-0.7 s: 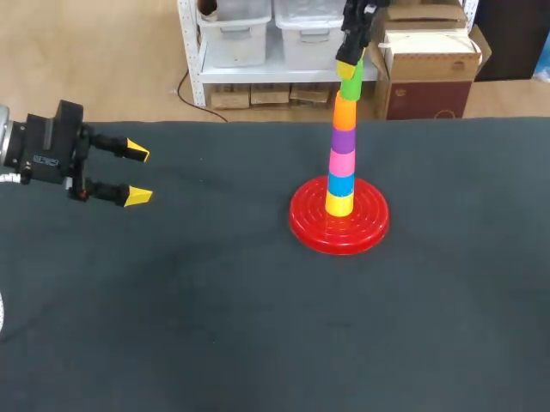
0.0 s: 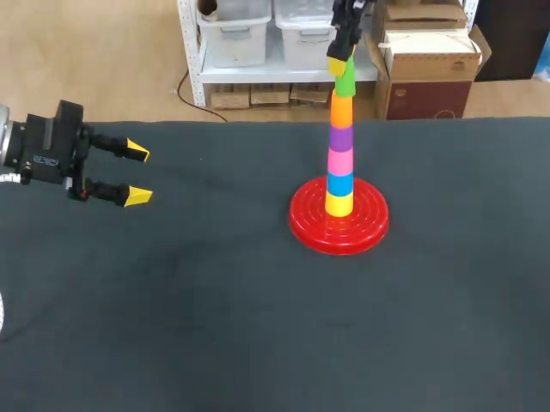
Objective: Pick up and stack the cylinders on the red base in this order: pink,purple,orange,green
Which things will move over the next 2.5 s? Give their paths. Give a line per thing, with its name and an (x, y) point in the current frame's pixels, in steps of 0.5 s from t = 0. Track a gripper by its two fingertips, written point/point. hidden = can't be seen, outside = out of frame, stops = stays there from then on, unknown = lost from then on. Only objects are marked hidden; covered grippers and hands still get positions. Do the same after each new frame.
robot's right gripper: (336, 73)/(342, 64) (338, 73)/(343, 64) (337, 71)/(342, 62) (339, 74)/(344, 65) (340, 75)/(346, 66) (339, 85)/(345, 77)

